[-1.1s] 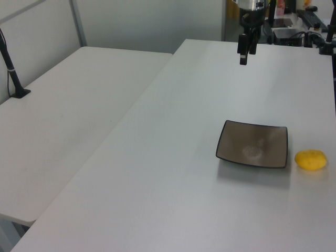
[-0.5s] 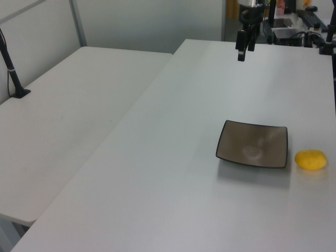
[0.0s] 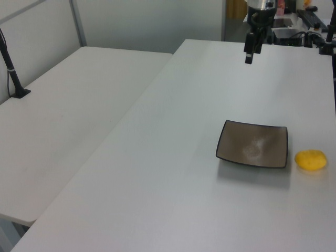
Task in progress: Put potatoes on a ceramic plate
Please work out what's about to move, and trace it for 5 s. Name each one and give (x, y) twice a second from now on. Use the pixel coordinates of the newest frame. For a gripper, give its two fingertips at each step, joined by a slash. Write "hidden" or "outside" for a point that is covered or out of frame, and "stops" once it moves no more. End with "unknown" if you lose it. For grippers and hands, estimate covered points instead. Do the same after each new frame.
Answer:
yellow potato: (311, 160) (311, 160) (311, 160) (311, 160) (311, 160) (311, 160) (312, 161) (313, 164) (318, 152) (288, 122) (257, 131)
gripper: (258, 54)/(249, 64) (290, 73)/(287, 85) (299, 96)/(304, 111) (308, 102)/(317, 117) (306, 128)/(317, 143) (305, 144)/(317, 160) (305, 148)/(318, 164) (309, 157)/(318, 168) (314, 149)/(324, 160) (285, 114)/(290, 123) (259, 117)/(259, 129)

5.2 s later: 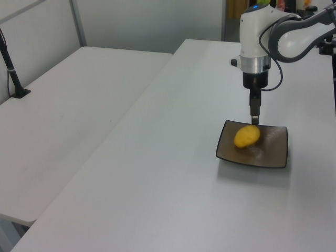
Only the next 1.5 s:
yellow potato: (247, 136) (248, 143) (248, 146) (250, 145)
gripper: (256, 111)/(255, 124) (248, 68)/(243, 77) (258, 44)/(251, 54) (255, 47)/(249, 58)

